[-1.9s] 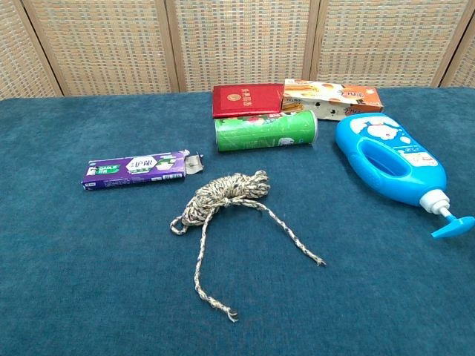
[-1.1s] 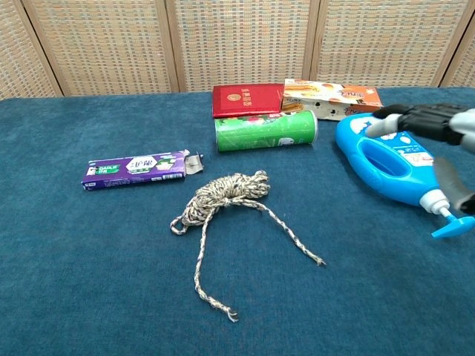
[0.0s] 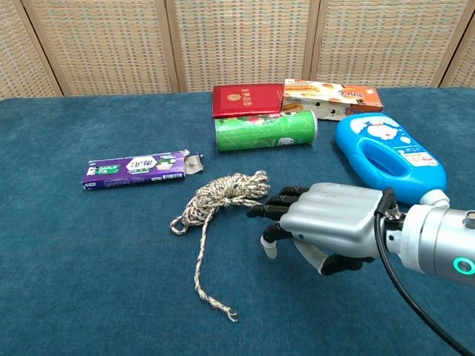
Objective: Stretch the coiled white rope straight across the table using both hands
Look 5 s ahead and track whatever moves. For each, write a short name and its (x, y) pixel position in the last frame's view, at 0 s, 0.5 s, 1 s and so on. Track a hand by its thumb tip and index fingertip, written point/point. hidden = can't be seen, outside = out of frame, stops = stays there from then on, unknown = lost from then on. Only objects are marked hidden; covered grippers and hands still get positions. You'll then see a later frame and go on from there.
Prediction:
left robot hand: outside outside outside outside outside outside outside outside outside (0, 182)/(9, 102) (62, 223)/(89, 167)
right robot hand: (295, 240)/(272, 256) (319, 245)/(299, 260) (346, 225)/(327, 241) (351, 208)/(330, 209) (331, 221)/(315, 204) (320, 228)/(312, 212) (324, 228)/(317, 215) (328, 231)/(324, 220) (328, 226)/(324, 220) (327, 221)/(323, 218) (326, 220)/(322, 217)

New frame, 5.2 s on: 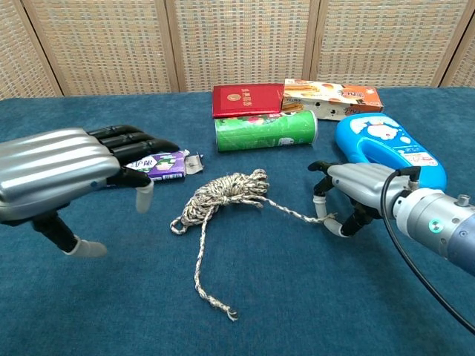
coiled white rope: (226, 203) (226, 203) (226, 203) (226, 203) (226, 203) (226, 203) (225, 202) (221, 200) (213, 201) (214, 201) (210, 194)
left robot hand: (104, 250)/(142, 210) (160, 277)/(185, 253) (182, 287)/(205, 267) (189, 296)/(211, 279) (201, 291)/(212, 284) (201, 292)/(206, 287) (191, 279)/(194, 273) (138, 236)/(140, 229) (53, 182)/(51, 175) (7, 162)/(4, 155) (0, 163)/(0, 156)
right robot hand: (326, 221)/(322, 218) (321, 223)/(317, 220) (321, 225)/(318, 222) (320, 227)/(316, 223) (319, 227)/(316, 223) (320, 227)/(316, 223) (321, 227)/(317, 224) (327, 222)/(323, 218) (345, 202)/(341, 199) (376, 182)/(371, 179) (395, 174)/(391, 171)

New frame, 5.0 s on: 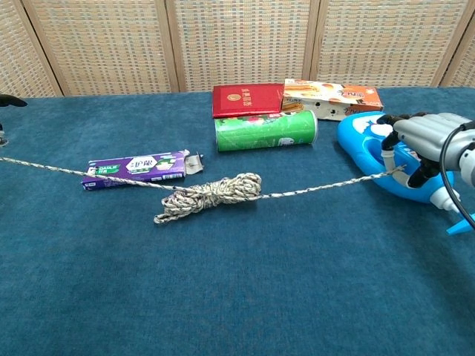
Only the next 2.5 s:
coiled white rope: (210, 194) (202, 190) (203, 190) (212, 205) stops
left robot hand: (0, 163)/(0, 156) (0, 159)/(0, 152) (0, 165)/(2, 144) (0, 171)/(10, 92) outside outside
right robot hand: (395, 174)/(391, 171) (396, 162)/(392, 158) (402, 160)/(393, 142) (402, 166)/(376, 84) (443, 148)/(424, 54) (474, 145)/(465, 51)

